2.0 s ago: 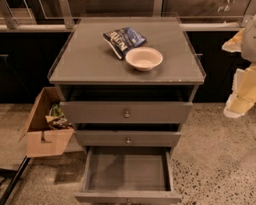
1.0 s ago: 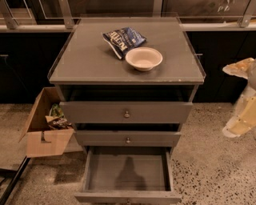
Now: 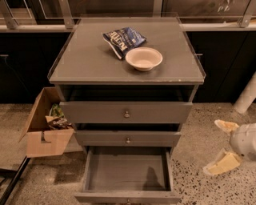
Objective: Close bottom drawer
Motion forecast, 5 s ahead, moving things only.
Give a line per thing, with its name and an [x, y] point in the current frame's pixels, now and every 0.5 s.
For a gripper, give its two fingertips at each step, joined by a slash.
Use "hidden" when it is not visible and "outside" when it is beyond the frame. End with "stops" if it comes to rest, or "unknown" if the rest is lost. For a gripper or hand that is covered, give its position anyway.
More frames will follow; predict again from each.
robot gripper: [215, 122]/[204, 171] [205, 132]/[193, 175] [195, 137]/[185, 177] [190, 144]/[183, 168] [187, 151]/[184, 160] [185, 155]/[185, 157] [183, 158]/[183, 161] [180, 164]/[181, 167] [177, 168]/[177, 171] [175, 172]/[176, 175] [176, 177]/[176, 179]

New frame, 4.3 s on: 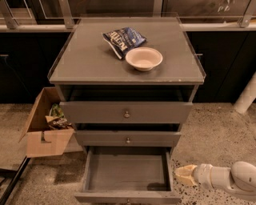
robot gripper: [175, 171]/[175, 174] [176, 175]/[176, 178] [177, 180]/[177, 182] [177, 184]/[177, 187] [176, 186]/[176, 189] [174, 191]/[174, 193] [172, 196]/[172, 198] [171, 201]/[171, 203] [170, 203]/[170, 203] [167, 201]/[167, 203] [165, 198]/[166, 201]

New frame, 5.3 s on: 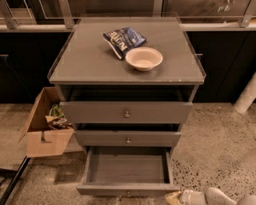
grey wooden drawer: [128, 170] [128, 166] [128, 163] [128, 159] [128, 156] [128, 154] [128, 152] [128, 150] [128, 148] [128, 146] [128, 145]
robot gripper: [165, 196]/[165, 198] [164, 192]/[165, 194] [164, 187]/[164, 190] [163, 183]/[163, 185] [161, 178]/[161, 180] [159, 174]/[160, 176] [157, 171]/[158, 173] [156, 168]/[157, 170] [156, 165]/[157, 168] [156, 163]/[156, 165] [158, 162]/[154, 168]

